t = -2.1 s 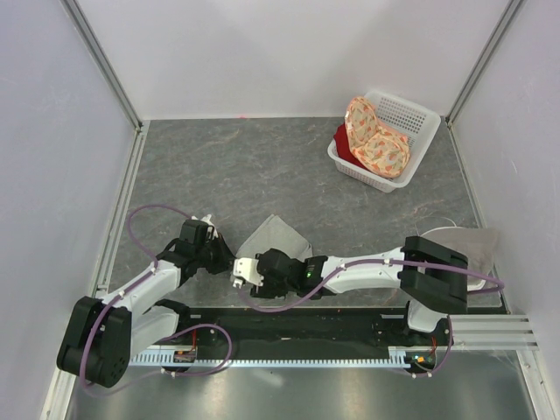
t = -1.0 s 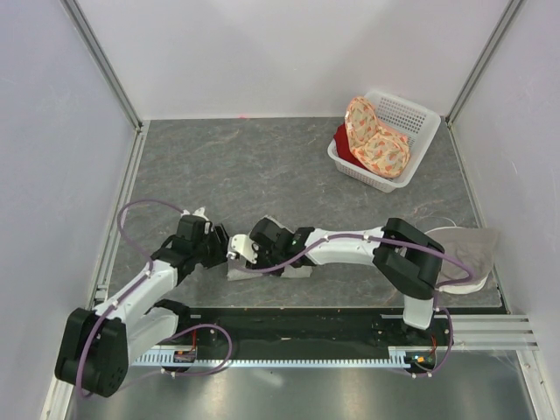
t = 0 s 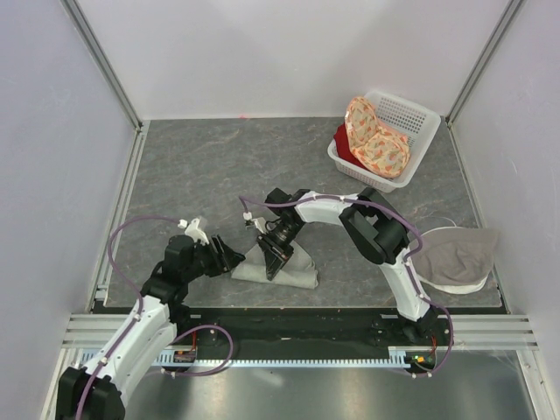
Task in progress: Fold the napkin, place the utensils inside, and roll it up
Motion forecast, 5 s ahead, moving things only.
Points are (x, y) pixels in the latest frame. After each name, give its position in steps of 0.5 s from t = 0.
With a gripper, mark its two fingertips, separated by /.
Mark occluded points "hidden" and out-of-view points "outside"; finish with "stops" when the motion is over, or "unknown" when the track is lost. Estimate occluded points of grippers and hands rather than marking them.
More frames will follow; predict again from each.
robot's left gripper: (233, 259)/(243, 256) (242, 262)/(242, 262) (238, 267)/(238, 267) (238, 266)/(238, 266) (239, 265)/(239, 265) (238, 262)/(240, 261) (226, 252)/(238, 247) (233, 258)/(243, 254) (238, 260)/(244, 259) (244, 261)/(244, 261) (244, 260)/(244, 260)
robot's right gripper: (269, 278)/(271, 277) (268, 278)/(272, 276) (269, 258)/(276, 249) (270, 282)/(274, 256) (269, 282)/(270, 257) (268, 276)/(268, 267) (269, 276)/(270, 271) (273, 277)/(275, 275) (273, 277)/(275, 276) (271, 268)/(280, 260) (285, 281)/(293, 262)

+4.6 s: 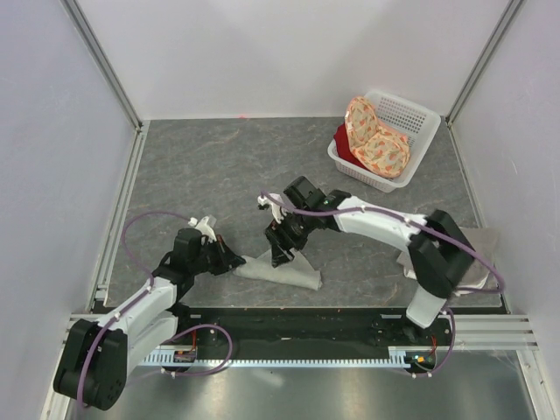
robot's left gripper: (244, 260)/(244, 260) (244, 260)/(244, 260) (237, 258)/(248, 254) (235, 257)/(246, 253) (242, 260)/(247, 258) (246, 258)/(246, 258) (245, 259)/(245, 259) (245, 259)/(245, 259) (236, 254)/(250, 249) (234, 256)/(245, 252) (242, 258)/(247, 257)
robot's right gripper: (274, 265)/(282, 251) (288, 282)/(296, 265) (292, 284)/(295, 279) (292, 286)/(294, 285) (292, 285)/(294, 284) (292, 263)/(301, 254) (270, 272)/(278, 249) (273, 282)/(278, 264) (274, 279)/(276, 273) (275, 282)/(277, 280) (275, 281)/(277, 281)

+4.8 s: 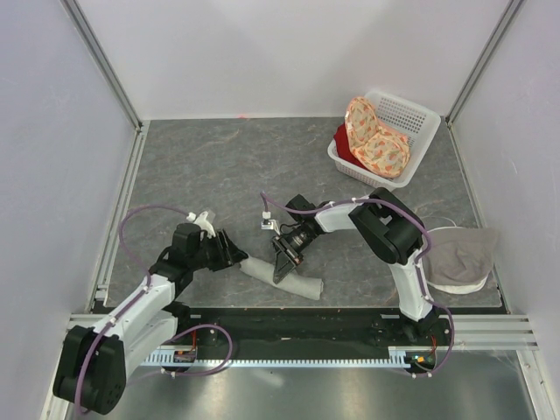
gray cloth napkin: (282, 278) (283, 276) (283, 274) (283, 275) (281, 272) (280, 273) (282, 274) (283, 265) stops
robot's left gripper: (238, 258)/(247, 255) (246, 260)/(246, 260) (247, 258)/(247, 258) (247, 258)/(247, 258) (234, 254)/(248, 249) (233, 259)/(246, 254) (240, 259)/(249, 256) (247, 258)/(247, 258) (248, 257)/(248, 257) (249, 257)/(249, 257) (241, 249)/(254, 244)
robot's right gripper: (275, 282)/(277, 281) (274, 278)/(279, 276) (265, 274)/(273, 252) (277, 279)/(282, 259) (275, 274)/(277, 268) (274, 277)/(275, 275) (275, 278)/(277, 277) (274, 267)/(282, 258) (275, 278)/(282, 251) (277, 270)/(282, 252) (275, 265)/(278, 260)

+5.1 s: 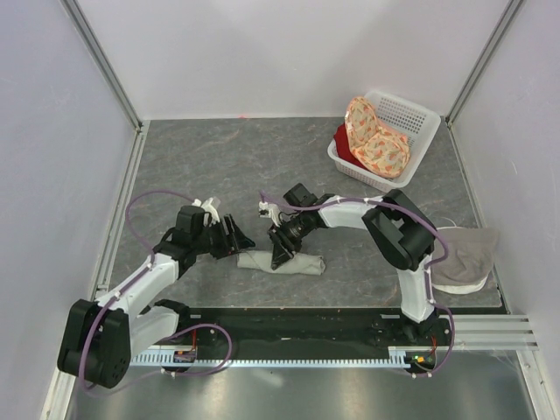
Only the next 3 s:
robot's left gripper: (241, 249)/(254, 244) (244, 254)/(253, 251) (253, 257)/(253, 257) (255, 254)/(255, 254) (256, 248)/(258, 246) (228, 226)/(250, 217) (204, 203)/(229, 200)
robot's right gripper: (274, 268)/(276, 263) (276, 274)/(279, 273) (276, 272)/(280, 273) (282, 256)/(293, 240) (290, 253)/(305, 234) (305, 233)/(327, 219) (351, 211)/(379, 210)

